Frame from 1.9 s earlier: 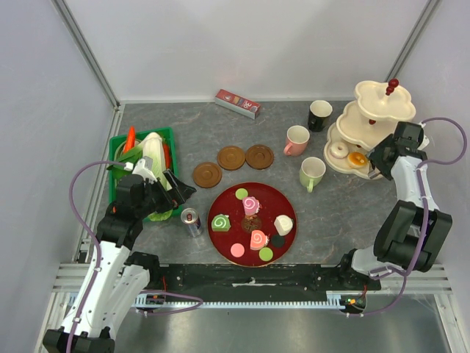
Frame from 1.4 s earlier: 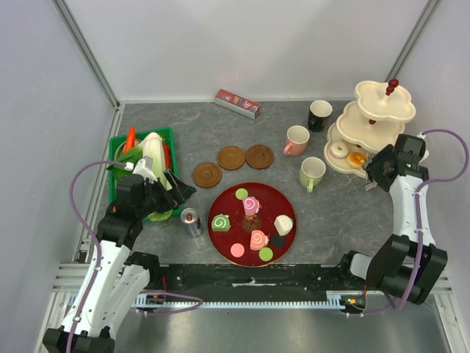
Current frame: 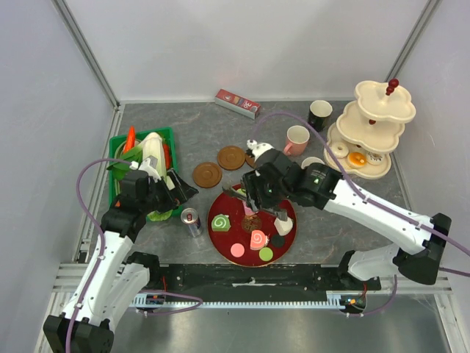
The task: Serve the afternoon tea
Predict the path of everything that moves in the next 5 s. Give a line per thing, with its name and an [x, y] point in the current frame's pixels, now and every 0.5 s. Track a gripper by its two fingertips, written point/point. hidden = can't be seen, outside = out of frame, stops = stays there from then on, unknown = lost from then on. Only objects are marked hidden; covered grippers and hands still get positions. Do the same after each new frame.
metal tongs: [255, 201] [256, 209] [257, 217] [258, 217] [258, 215] [289, 180] [326, 140] [339, 132] [345, 130] [344, 132] [335, 140]
robot's right gripper: [248, 203]/[263, 196] [254, 215]/[269, 206] [252, 219]/[267, 210] [254, 219]/[269, 210] [256, 218]/[268, 211] [279, 173]/[292, 171] [323, 134]/[337, 134] [340, 128]/[353, 129] [342, 129]/[359, 131] [341, 130]/[359, 133] [335, 136]/[353, 139]

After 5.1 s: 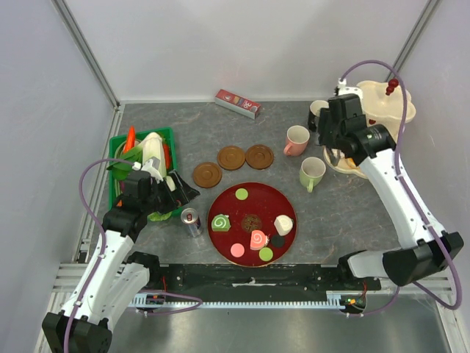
metal tongs: [330, 143] [279, 184] [258, 208] [255, 218] [255, 212] [255, 204] [270, 183] [314, 155] [345, 144] [358, 144] [363, 145]
green swirl roll cake: [220, 223] [220, 223] [220, 223] [219, 221] [221, 210] [224, 196] [246, 166] [277, 134] hidden hidden hidden
robot's left gripper: [179, 201]/[198, 192] [176, 203]/[195, 193] [157, 206]/[178, 195] [154, 212]/[176, 200] [154, 212]/[176, 201] [154, 212]/[175, 201] [155, 209]/[177, 198] [163, 199]/[183, 189] [167, 195]/[187, 185] stops
robot's right gripper: [321, 137]/[340, 139] [268, 195]/[279, 182] [255, 220]/[259, 202] [254, 225]/[257, 208] [249, 228]/[252, 213] [246, 221]/[249, 209] [254, 185]/[265, 174] [313, 151]/[330, 149] [340, 143]/[356, 143] [353, 143]/[369, 144] [358, 145]/[376, 146]

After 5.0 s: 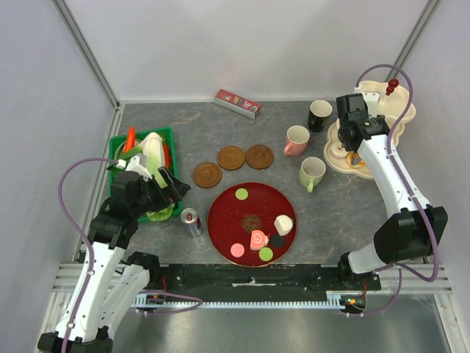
metal tongs: [363, 146] [364, 146] [346, 151] [284, 176] [280, 198] [277, 219] [274, 239] [287, 213] [300, 185] [319, 159] [369, 152]
salmon swirl roll cake: [258, 240] [258, 240] [258, 240] [258, 240] [258, 240] [258, 240] [258, 240] [273, 206] [289, 170] [303, 138] hidden
robot's left gripper: [169, 196]/[189, 186] [169, 196]/[189, 186] [169, 196]/[189, 187] [169, 197]/[189, 187] [170, 198]/[190, 188] [170, 199]/[190, 189] [170, 199]/[190, 189] [170, 199]/[190, 189] [170, 199]/[190, 189] [174, 192]/[193, 183] [178, 189]/[196, 181]
robot's right gripper: [358, 144]/[376, 146] [357, 144]/[376, 147] [337, 147]/[357, 149] [273, 178]/[290, 171] [270, 234]/[285, 225] [272, 244]/[287, 235] [268, 247]/[284, 238] [268, 244]/[281, 238] [262, 219]/[274, 213] [315, 157]/[329, 158] [365, 151]/[378, 156]

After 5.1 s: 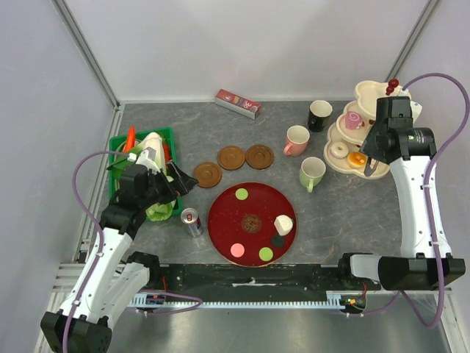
metal tongs: [376, 151] [382, 147] [386, 142] [391, 136] [389, 134] [387, 132] [387, 131] [391, 143] [385, 154] [329, 180] [274, 206]
robot's right gripper: [369, 151]/[381, 157] [388, 150]/[399, 157] [393, 138]/[404, 145] [390, 136]/[401, 143] [386, 133]/[397, 140] [380, 130]/[392, 137] [383, 128]/[398, 136] [386, 141]/[401, 151] [376, 146]/[391, 157] [332, 163]/[346, 169] [252, 206]/[268, 198]

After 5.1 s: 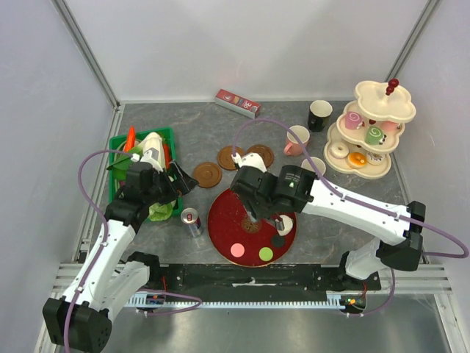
metal tongs: [262, 211] [280, 224] [286, 230] [289, 231] [288, 221] [290, 182] [309, 137] [325, 105] [333, 107] [339, 112] [339, 111]
white roll cake: [283, 225] hidden hidden hidden hidden hidden hidden [340, 94] [352, 98] [357, 106] [358, 106]
robot's right gripper: [254, 213]/[270, 204] [276, 226]/[293, 217] [282, 234]/[297, 224] [286, 235]/[298, 227] [281, 224]/[289, 219] [292, 159]/[300, 158] [320, 125]/[328, 123] [326, 109]/[332, 107] [340, 110]/[345, 106] [345, 121]/[352, 116] [344, 122]/[353, 116]

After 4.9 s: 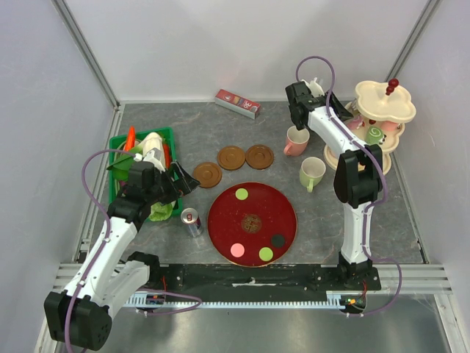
metal tongs: [339, 112] [336, 109] [322, 105] [282, 126] [271, 194] [255, 210] [247, 210] [247, 211] [247, 212] [248, 212] [250, 207]
robot's left gripper: [180, 192]/[198, 183] [180, 192]/[198, 183] [180, 192]/[198, 183] [179, 194]/[198, 185] [175, 200]/[194, 191] [175, 204]/[194, 195] stops
robot's right gripper: [345, 121]/[353, 116] [343, 117]/[352, 112] [323, 108]/[333, 103] [279, 127]/[293, 123] [264, 197]/[278, 193] [250, 211]/[264, 204] [245, 211]/[258, 203] [243, 212]/[256, 203] [246, 213]/[256, 205] [247, 212]/[256, 205] [248, 204]/[258, 197]

